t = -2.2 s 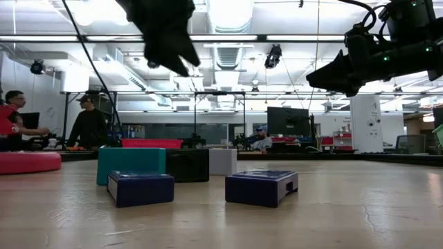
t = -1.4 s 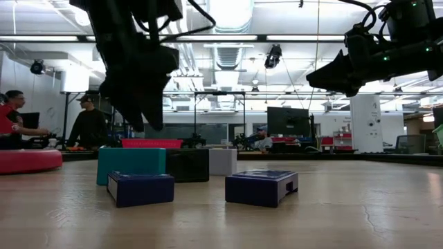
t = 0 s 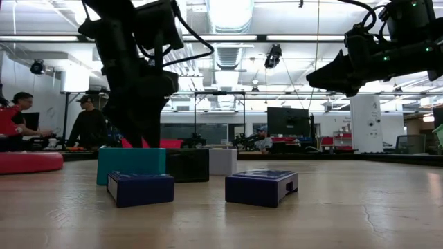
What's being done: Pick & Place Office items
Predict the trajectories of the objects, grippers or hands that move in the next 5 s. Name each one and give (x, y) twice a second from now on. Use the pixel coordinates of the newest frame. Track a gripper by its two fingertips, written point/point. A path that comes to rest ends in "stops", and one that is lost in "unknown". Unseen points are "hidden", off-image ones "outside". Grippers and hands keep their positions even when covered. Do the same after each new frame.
small white item with black end: hidden hidden hidden hidden hidden hidden (222, 135) (263, 151) (281, 159) (279, 159) (277, 160)
robot's left gripper: (141, 150)/(156, 149) (133, 163)/(149, 159) (138, 166)/(152, 161) (141, 169)/(148, 166) (148, 167)/(154, 164) (183, 151)/(189, 147) (223, 137)/(228, 133) (267, 148)/(273, 144) (285, 161)/(291, 158) (280, 167)/(287, 163) (279, 168)/(289, 162)

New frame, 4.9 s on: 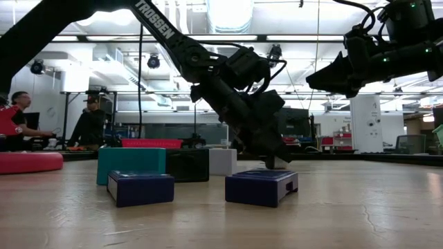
robot's left gripper: (279, 168)/(289, 162) (279, 160)/(289, 155) (284, 139)/(290, 135) (266, 121)/(268, 116) (231, 102)/(232, 97) (229, 104)/(229, 100) stops
robot's right gripper: (306, 81)/(307, 87) (306, 81)/(307, 87) (306, 81)/(307, 86) (306, 81)/(307, 86) (306, 81)/(307, 87) (306, 80)/(307, 86) (310, 100)/(308, 106) (300, 122)/(299, 129) (285, 138)/(283, 140) (277, 157)/(274, 157) (274, 166)/(272, 165)

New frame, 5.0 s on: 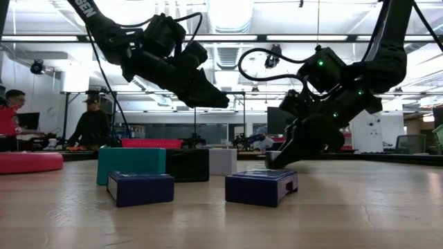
small white item with black end: (277, 160) (292, 136) (307, 112) (369, 85) (429, 72) hidden hidden hidden hidden hidden hidden
robot's right gripper: (274, 166)/(272, 165) (272, 164)/(271, 164) (290, 130)/(290, 132) (359, 84)/(362, 91) outside outside outside outside outside (337, 40)/(345, 40) (296, 68)/(298, 67)

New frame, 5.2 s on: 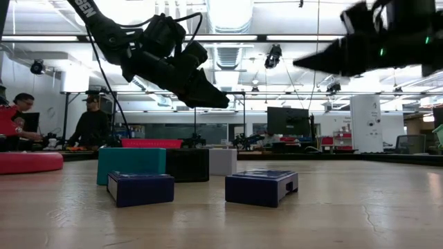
robot's left gripper: (227, 106)/(228, 102) (227, 106)/(228, 102) (227, 107)/(228, 102) (227, 107)/(228, 102) (227, 107)/(228, 102) (177, 128)/(175, 127) (139, 135)/(137, 133) (136, 146)/(134, 145) (135, 156)/(132, 154) (131, 159)/(127, 158) (125, 167)/(120, 167)
robot's right gripper: (292, 64)/(293, 65) (268, 100)/(269, 100) (264, 100)/(265, 101) (264, 103)/(266, 104) stops

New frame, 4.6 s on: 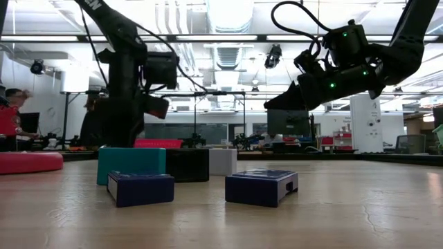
small blue and white cylinder: hidden hidden hidden hidden (184, 128) (210, 103) (225, 94) (235, 92) (243, 91) (244, 91) (246, 89)
robot's left gripper: (127, 162)/(123, 162) (126, 166)/(121, 166) (125, 166)/(122, 167) (128, 165)/(125, 166) (173, 138)/(174, 142) (215, 102)/(218, 106) (227, 91)/(230, 94) (241, 95)/(244, 100) (245, 90)/(248, 95) stops
robot's right gripper: (264, 107)/(266, 108) (264, 107)/(266, 108) (264, 107)/(266, 108) (264, 106)/(266, 108) (262, 102)/(265, 108) (257, 110)/(266, 119) (247, 95)/(255, 105) (243, 87)/(250, 97) (243, 86)/(251, 96) (239, 81)/(247, 92) (230, 86)/(238, 96)

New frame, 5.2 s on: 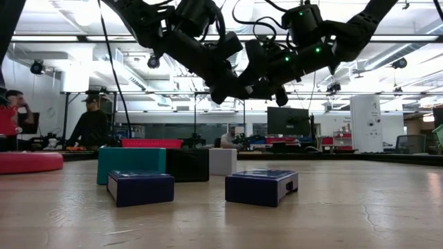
small blue and white cylinder: (246, 90) (246, 91) (247, 92) (248, 92) (257, 91) (288, 81) (352, 45) (406, 17) hidden hidden hidden
robot's left gripper: (245, 90)/(248, 95) (245, 90)/(248, 96) (245, 88)/(249, 96) (244, 88)/(250, 97) (238, 99)/(243, 108) (234, 103)/(239, 113) stops
robot's right gripper: (231, 87)/(238, 96) (232, 91)/(238, 96) (233, 92)/(238, 98) (233, 92)/(238, 98) (238, 89)/(244, 95) (275, 86)/(281, 90) (337, 48)/(344, 57) (401, 29)/(413, 39) outside outside outside

